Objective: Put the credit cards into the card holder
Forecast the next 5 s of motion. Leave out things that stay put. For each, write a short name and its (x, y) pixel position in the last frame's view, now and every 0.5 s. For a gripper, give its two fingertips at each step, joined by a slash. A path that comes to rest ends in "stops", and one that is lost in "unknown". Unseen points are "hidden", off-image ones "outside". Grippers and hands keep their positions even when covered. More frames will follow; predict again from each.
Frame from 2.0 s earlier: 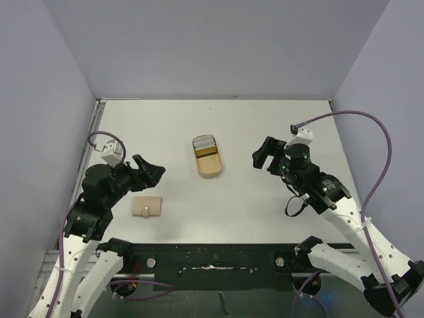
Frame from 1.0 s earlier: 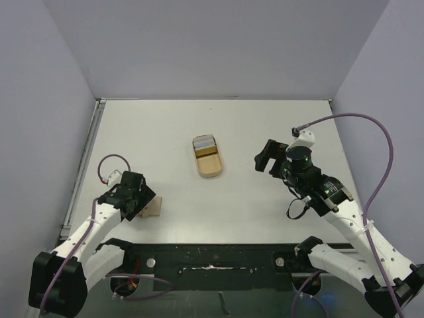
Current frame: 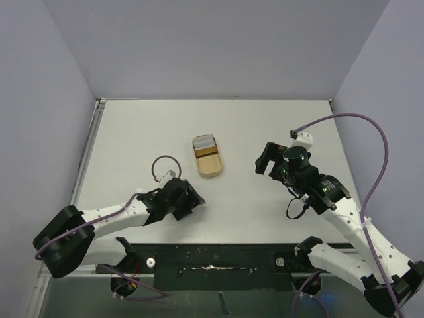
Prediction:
tan card holder with blue sleeves: hidden (174, 198) (174, 198) (191, 200) (201, 198) stops
robot's left gripper: (192, 210)/(203, 202) (164, 188)/(178, 181) (158, 200)/(173, 195) (184, 208)/(191, 206) (201, 208)/(208, 206) (184, 198)/(190, 195) (188, 205)/(192, 202) (189, 206)/(192, 204) stops
robot's right gripper: (257, 162)/(280, 168) (259, 165)/(281, 171) (254, 166)/(277, 172) (252, 168)/(274, 173) (249, 170)/(270, 175) (238, 178)/(246, 180) (206, 187)/(212, 188) (199, 195)/(204, 195) (200, 197)/(205, 197) (203, 196)/(203, 196) (207, 196)/(209, 196)

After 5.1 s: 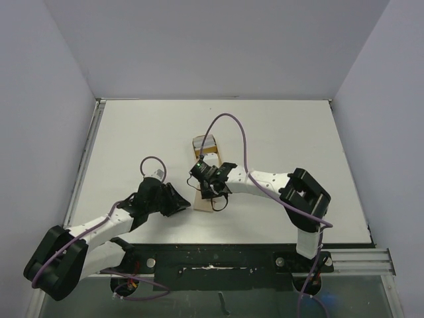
robot's left gripper: (186, 207)/(189, 204) (184, 207)/(187, 204) (184, 208)/(187, 206) (184, 209)/(188, 206) (188, 206)/(192, 203) (179, 202)/(184, 198) (181, 204)/(186, 200) (183, 207)/(188, 204) (193, 201)/(200, 198) (197, 198)/(197, 198) (193, 200)/(193, 200)
robot's right gripper: (206, 196)/(210, 195) (204, 199)/(212, 197) (208, 197)/(209, 197) (213, 199)/(213, 199) (211, 196)/(213, 196) (207, 200)/(217, 199) (212, 198)/(213, 198) (216, 201)/(216, 201) (212, 200)/(212, 199) (208, 196)/(211, 194) (201, 197)/(210, 194)

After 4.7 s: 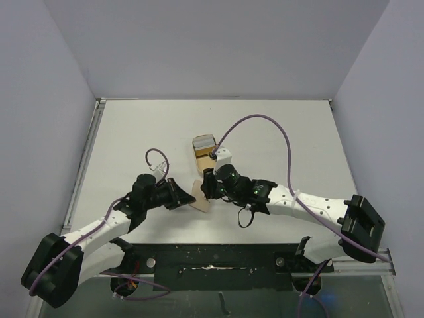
tan card holder with blue sleeves: (201, 196) (197, 199) (197, 200) (196, 202) (195, 203) (195, 203) (195, 204) (194, 205) stops
robot's left gripper: (195, 199)/(195, 199) (193, 201)/(193, 201) (192, 204)/(192, 204) (190, 205)/(190, 205) (190, 206)/(190, 206) (190, 205)/(190, 205) (190, 206)/(190, 206) (188, 207)/(188, 207) (186, 208)/(186, 208) stops
robot's right gripper: (202, 188)/(208, 186) (201, 200)/(210, 198) (199, 201)/(207, 199) (210, 200)/(214, 199) (210, 198)/(216, 198) (198, 202)/(205, 202) (194, 203)/(202, 203) (196, 204)/(200, 204) (196, 204)/(197, 204) (198, 202)/(199, 202) (224, 198)/(226, 198)

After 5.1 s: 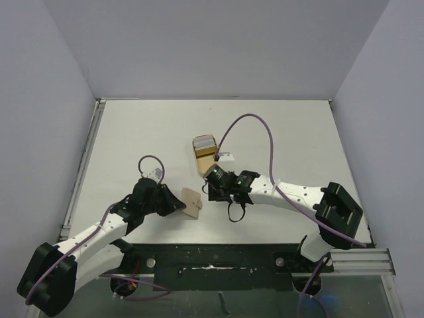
tan card holder with blue sleeves: (191, 203) (191, 202) (198, 203) (205, 203) (198, 202) (193, 201) (195, 202) (198, 203) (202, 203) stops
robot's left gripper: (185, 205)/(185, 205) (185, 205)/(185, 205) (185, 205)/(185, 205) (183, 207)/(187, 204) (183, 201)/(190, 197) (182, 202)/(189, 198) (180, 206)/(187, 202) stops
robot's right gripper: (212, 195)/(220, 195) (196, 200)/(208, 200) (207, 205)/(208, 205) (218, 199)/(218, 199) (206, 197)/(206, 197) (204, 194)/(204, 194) (217, 202)/(217, 202) (225, 200)/(225, 200) (227, 203)/(227, 203) (224, 195)/(231, 196) (205, 194)/(211, 194)

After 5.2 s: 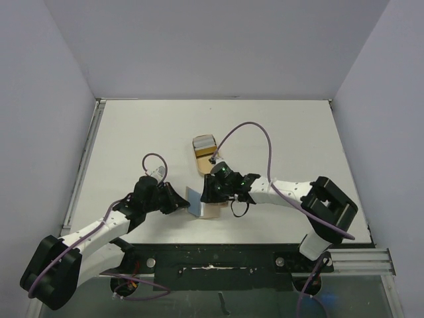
robot's right gripper: (202, 200)/(206, 200) (202, 205)/(205, 205) (202, 206)/(205, 206) (202, 206)/(205, 206) (202, 206)/(205, 206) (201, 206)/(205, 206) (196, 205)/(205, 206) (196, 199)/(206, 200) (190, 200)/(202, 201) stops

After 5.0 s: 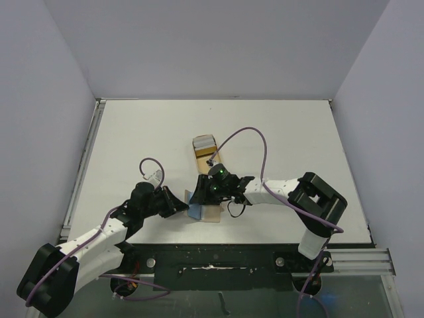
robot's right gripper: (192, 202)/(199, 203) (196, 202)/(202, 203) (197, 203)/(203, 204) (200, 204)/(206, 204) (217, 198)/(224, 199) (206, 199)/(210, 199) (214, 203)/(217, 203) (213, 180)/(221, 177) (215, 150)/(224, 140) (210, 150)/(214, 137) (207, 156)/(208, 143)

